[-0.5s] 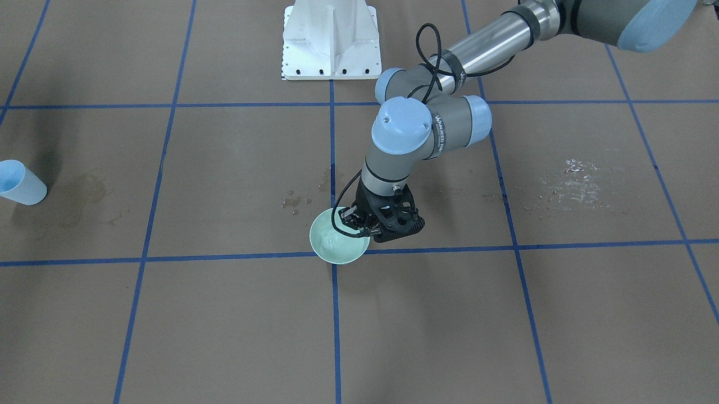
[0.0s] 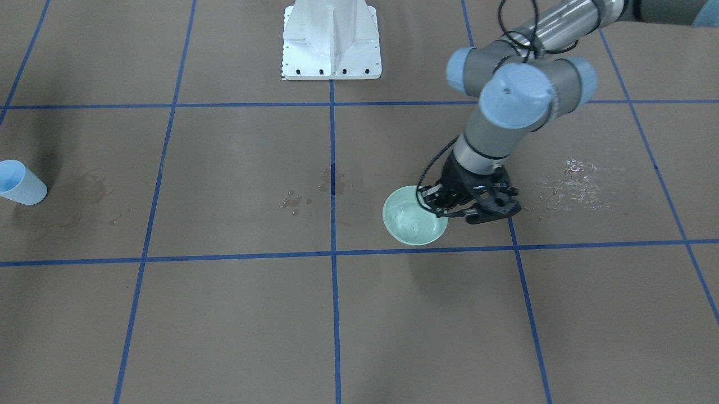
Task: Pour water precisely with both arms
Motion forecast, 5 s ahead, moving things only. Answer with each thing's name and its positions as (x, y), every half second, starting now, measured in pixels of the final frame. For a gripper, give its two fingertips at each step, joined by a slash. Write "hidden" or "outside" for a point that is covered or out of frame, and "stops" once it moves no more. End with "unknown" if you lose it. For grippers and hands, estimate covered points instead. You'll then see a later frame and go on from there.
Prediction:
pale green bowl: (415, 217) (463, 192) (511, 167) (545, 149) stops
robot's left gripper: (437, 213)/(436, 213) (546, 176)/(545, 176) (575, 155)/(574, 156) (562, 148)/(561, 148) (559, 146)/(553, 146) (585, 144)/(553, 145) (676, 160)/(631, 158) outside outside stops

